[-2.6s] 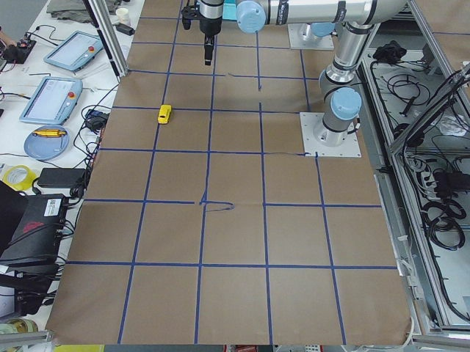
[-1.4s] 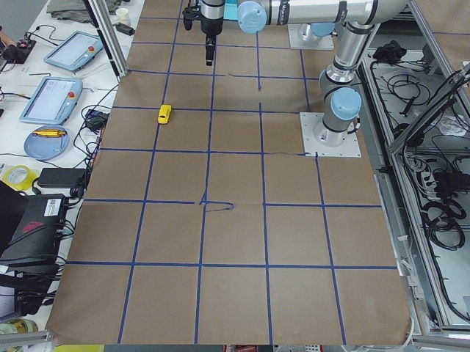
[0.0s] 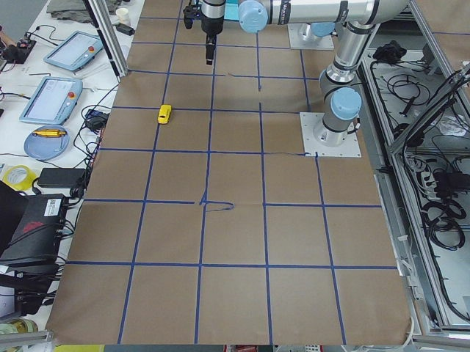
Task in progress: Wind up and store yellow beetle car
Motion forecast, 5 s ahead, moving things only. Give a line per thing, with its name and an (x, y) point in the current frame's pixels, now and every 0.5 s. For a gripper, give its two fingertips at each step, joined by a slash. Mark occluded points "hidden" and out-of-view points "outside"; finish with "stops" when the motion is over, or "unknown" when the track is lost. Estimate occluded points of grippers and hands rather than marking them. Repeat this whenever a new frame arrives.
robot's left gripper: (210, 65)/(211, 49) (210, 65)/(211, 49) (206, 71)/(211, 56) (184, 90)/(200, 81) (161, 103)/(180, 103) (156, 107)/(174, 109) (155, 109)/(173, 110) (156, 111)/(172, 113) (160, 113)/(168, 113) stops

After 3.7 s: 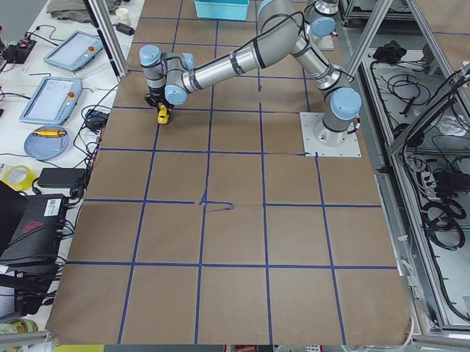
yellow toy beetle car: (164, 114) (164, 114) (164, 114) (164, 115) (162, 120) (161, 125) (160, 131) (158, 137) (161, 126) (165, 115) (172, 94)
robot's left gripper: (158, 112)/(170, 113) (160, 113)/(168, 114) (160, 113)/(168, 114) (160, 113)/(168, 114) (159, 118)/(167, 118) (158, 123)/(166, 123) (156, 130)/(165, 131) (155, 136)/(164, 137) (155, 137)/(163, 138) (149, 134)/(166, 137) (147, 133)/(167, 136)

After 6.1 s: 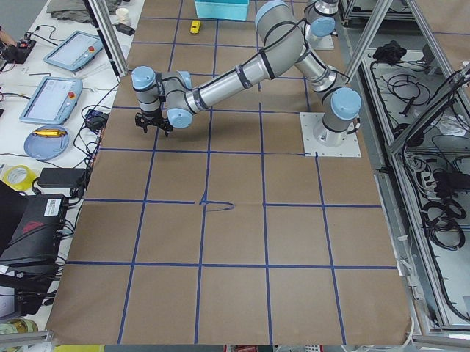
robot's left gripper: (147, 132)/(166, 135) (146, 131)/(166, 134) (144, 111)/(165, 110) (156, 78)/(176, 72) (186, 70)/(196, 58) (209, 66)/(213, 52) stops
robot's right gripper: outside outside outside outside outside (206, 5)/outside (205, 15)/(192, 10) (206, 20)/(193, 16) (205, 23)/(193, 19) (203, 24)/(195, 21) (200, 21)/(193, 19)

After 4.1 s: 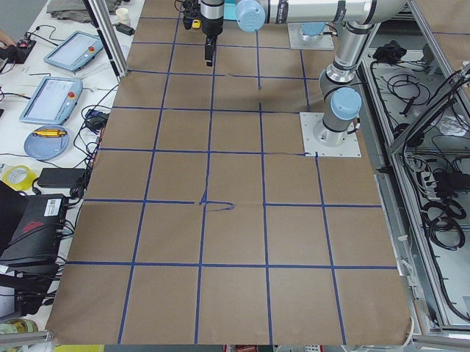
robot's right gripper: (205, 24)/(193, 20) (202, 24)/(196, 21) (198, 19)/(192, 17) (200, 5)/(194, 2) outside outside outside (227, 2)/(220, 2) (228, 5)/(221, 5) outside outside

